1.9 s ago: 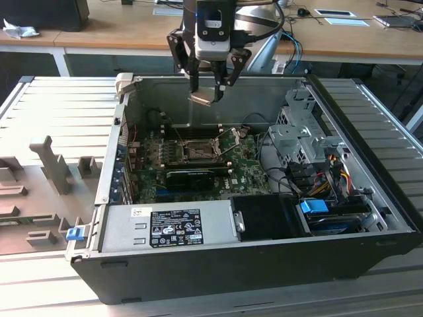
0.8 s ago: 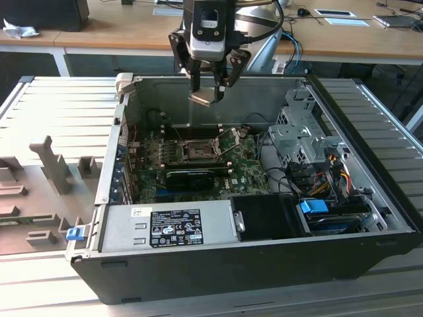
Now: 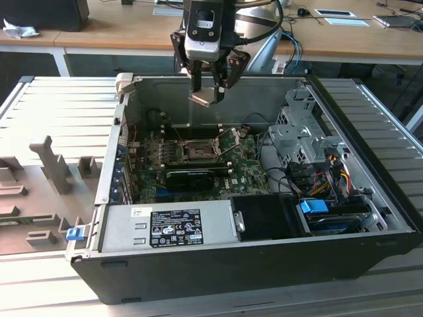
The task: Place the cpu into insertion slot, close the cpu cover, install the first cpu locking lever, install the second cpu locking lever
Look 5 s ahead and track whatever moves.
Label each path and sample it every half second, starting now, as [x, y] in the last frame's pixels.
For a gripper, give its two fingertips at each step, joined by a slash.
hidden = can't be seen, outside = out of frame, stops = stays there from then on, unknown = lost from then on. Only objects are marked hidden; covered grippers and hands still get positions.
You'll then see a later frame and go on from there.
silver CPU chip: [206, 96] [206, 97] [206, 97] [207, 98] [207, 99] [207, 100] [208, 103] [208, 109] [208, 112] [208, 115] [208, 117]
gripper: [218, 112]/[198, 102] [218, 112]/[199, 103] [218, 113]/[200, 103] [218, 115]/[201, 104] [217, 116]/[202, 104] [217, 118]/[203, 105] [217, 121]/[205, 108] [216, 126]/[208, 112] [215, 130]/[209, 115] [214, 133]/[210, 117] [213, 134]/[211, 118]

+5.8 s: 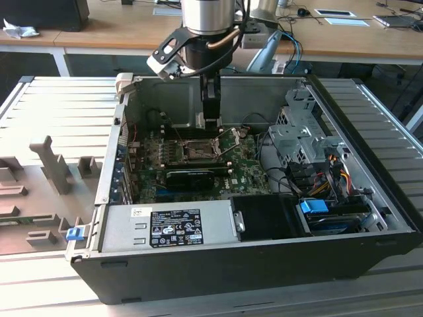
silver CPU chip: [208, 120] [208, 123] [208, 124] [208, 125] [208, 127] [208, 128] [207, 129] [207, 131] [207, 132] stops
gripper: [213, 139]/[211, 124] [213, 142]/[210, 127] [213, 143]/[210, 128] [213, 144]/[210, 129] [213, 145]/[210, 130] [213, 146]/[210, 131] [213, 147]/[209, 132] [213, 148]/[209, 133] [212, 149]/[209, 134] [212, 151]/[209, 136] [212, 153]/[209, 138]

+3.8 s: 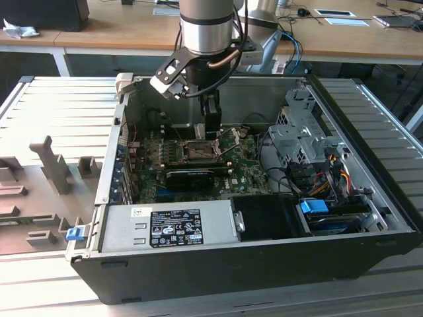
silver CPU chip: [207, 131] [207, 133] [206, 134] [206, 135] [206, 138] [206, 140] stops
gripper: [213, 149]/[209, 134] [212, 150]/[209, 135] [212, 152]/[209, 137] [212, 153]/[209, 138] [211, 157]/[208, 143] stops

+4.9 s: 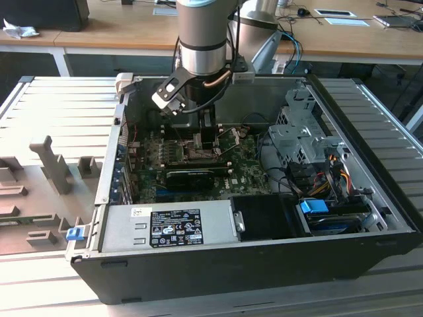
silver CPU chip: [205, 141] [204, 143] [203, 144] [202, 145] [200, 147] stops
gripper: [210, 158]/[207, 143] [209, 159]/[207, 144] [208, 158]/[206, 144] [206, 160]/[204, 146] [204, 163]/[202, 149] [204, 165]/[202, 151] [204, 166]/[202, 152] [204, 166]/[202, 152] [204, 166]/[202, 150] [204, 163]/[202, 147] [204, 158]/[202, 147]

